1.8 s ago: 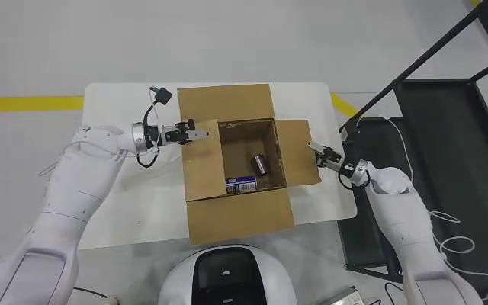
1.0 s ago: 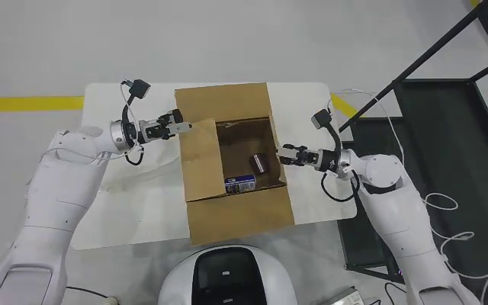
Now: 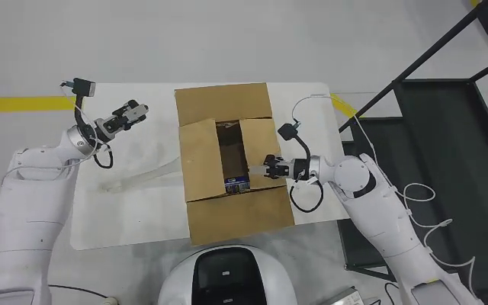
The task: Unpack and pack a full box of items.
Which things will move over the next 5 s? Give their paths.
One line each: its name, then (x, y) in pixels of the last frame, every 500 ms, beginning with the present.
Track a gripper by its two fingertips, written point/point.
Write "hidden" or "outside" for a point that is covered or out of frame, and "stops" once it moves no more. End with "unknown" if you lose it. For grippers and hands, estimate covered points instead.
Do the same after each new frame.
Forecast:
robot's left gripper: (146, 106)/(146, 109) (159, 106)/(164, 108) (162, 100)/(169, 99) (158, 96)/(168, 93) (163, 93)/(172, 86) (174, 102)/(182, 92) (186, 101)/(192, 86) (190, 103)/(194, 93) (194, 116)/(203, 113) (191, 125)/(201, 124) (184, 124)/(191, 122)
robot's right gripper: (249, 170)/(264, 162) (278, 168)/(283, 166) (303, 167)/(302, 173) (303, 180)/(308, 190) (280, 199)/(282, 213) (301, 171)/(278, 197) (310, 156)/(284, 182) (302, 142)/(282, 168) (297, 130)/(285, 154) (293, 125)/(285, 148) (281, 122)/(277, 144)

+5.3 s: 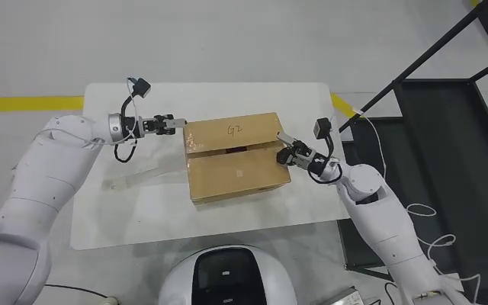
robot's left gripper: (179, 124)/(185, 123) (178, 122)/(184, 122) (175, 121)/(179, 121) (175, 120)/(178, 119) (165, 150)/(161, 144) (165, 171)/(152, 164) (168, 160)/(151, 148) (163, 178)/(128, 163) (163, 175)/(127, 160) (161, 175)/(135, 158) (167, 172)/(146, 153)
robot's right gripper: (279, 132)/(277, 153) (279, 115)/(273, 138) (276, 118)/(274, 141) stops

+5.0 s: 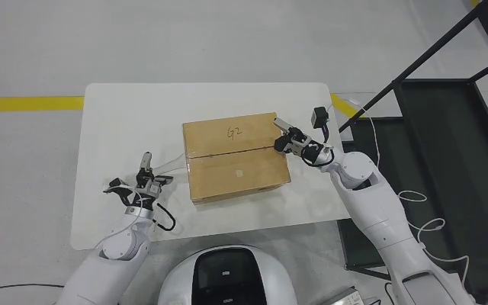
clear packing tape strip: (144, 175) (143, 169) (149, 156) (158, 143) (172, 140) (177, 141) (180, 143) (191, 143) (209, 141) (216, 137) (216, 137)
robot's left gripper: (167, 172)/(146, 153) (160, 167)/(144, 153) (159, 149)/(159, 149) (180, 135)/(179, 135) (199, 135)/(198, 135) (208, 139)/(208, 139) (211, 143)/(211, 141) (214, 152)/(222, 135) (236, 149)/(239, 143) (206, 148)/(194, 141) (175, 138)/(173, 134)
robot's right gripper: (276, 118)/(275, 141) (276, 118)/(275, 141) (276, 118)/(275, 141) (276, 118)/(275, 141) (276, 118)/(275, 141) (276, 118)/(275, 141) (276, 118)/(275, 141) (284, 113)/(276, 137) (295, 114)/(283, 137) (281, 120)/(274, 141) (272, 138)/(267, 154)

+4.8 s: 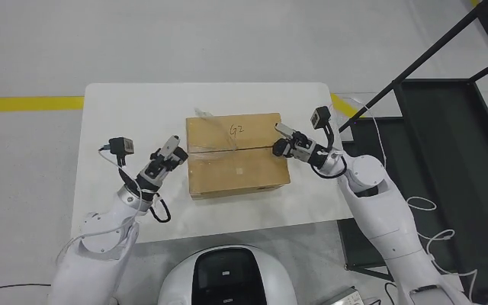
brown cardboard box: (238, 156) (238, 156) (238, 156) (238, 156) (218, 152) (213, 151) stops
clear packing tape strip: (216, 137) (216, 137) (216, 137) (216, 137) (201, 132) (198, 131) (199, 130) (199, 130) (200, 130) (202, 129) (204, 124)
robot's left gripper: (184, 145)/(176, 139) (170, 134)/(163, 128) (191, 138)/(197, 130) (191, 143)/(193, 137) (168, 137)/(170, 127) (168, 127)/(193, 129) (180, 125)/(214, 136) (178, 126)/(216, 139) (190, 117)/(231, 137) (209, 127)/(222, 133) (213, 120)/(213, 120)
robot's right gripper: (278, 123)/(273, 144) (277, 136)/(275, 145) (328, 123)/(313, 137) (291, 155)/(292, 174) (258, 167)/(260, 185) (275, 158)/(269, 177) (284, 154)/(275, 174) stops

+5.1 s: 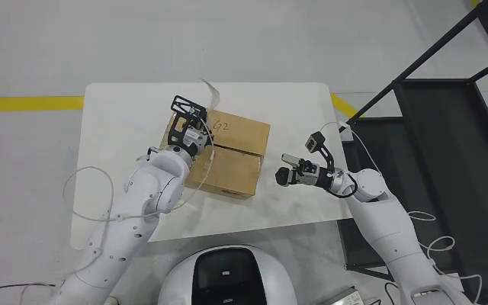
clear packing tape strip: (204, 123) (207, 124) (210, 127) (213, 131) (216, 132) (216, 135) (219, 136) (222, 140) (224, 140) stops
robot's left gripper: (210, 118)/(210, 118) (214, 120)/(214, 120) (216, 121)/(216, 121) (221, 127)/(222, 127) (224, 129)/(224, 129) (224, 135)/(224, 136) (227, 133)/(230, 135) (205, 121)/(245, 148) (170, 121)/(210, 135) (186, 129)/(202, 137) (196, 134)/(204, 134)
robot's right gripper: (284, 154)/(275, 174) (286, 152)/(276, 172) (337, 141)/(313, 159) (333, 143)/(312, 161) (328, 143)/(309, 162) (326, 144)/(307, 162) (323, 146)/(305, 164) (319, 145)/(301, 164) (316, 144)/(299, 162) (305, 148)/(292, 165) (309, 149)/(296, 165)

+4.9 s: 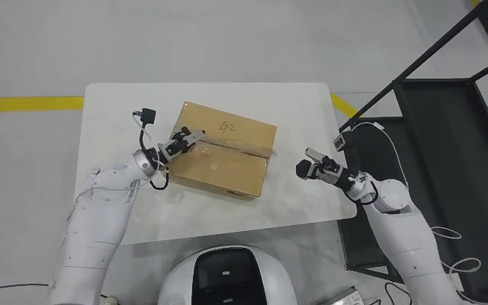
brown cardboard box: (219, 152) (219, 152) (219, 152) (219, 152) (229, 154) (244, 159) stops
clear packing tape strip: (224, 143) (225, 143) (224, 143) (224, 143) (234, 146) (248, 149) stops
robot's left gripper: (195, 133)/(203, 133) (199, 133)/(203, 134) (150, 114)/(144, 119) (119, 117)/(119, 109) (168, 144)/(176, 129) (194, 151)/(198, 137) (153, 129)/(147, 123) (137, 128)/(132, 123) stops
robot's right gripper: (309, 149)/(295, 165) (309, 147)/(295, 163) (286, 149)/(272, 161) (276, 148)/(263, 160) (284, 141)/(256, 148) (264, 144)/(246, 154) (222, 130)/(221, 147) (211, 126)/(221, 146) (239, 126)/(245, 149) (249, 117)/(250, 139) (243, 124)/(250, 149)

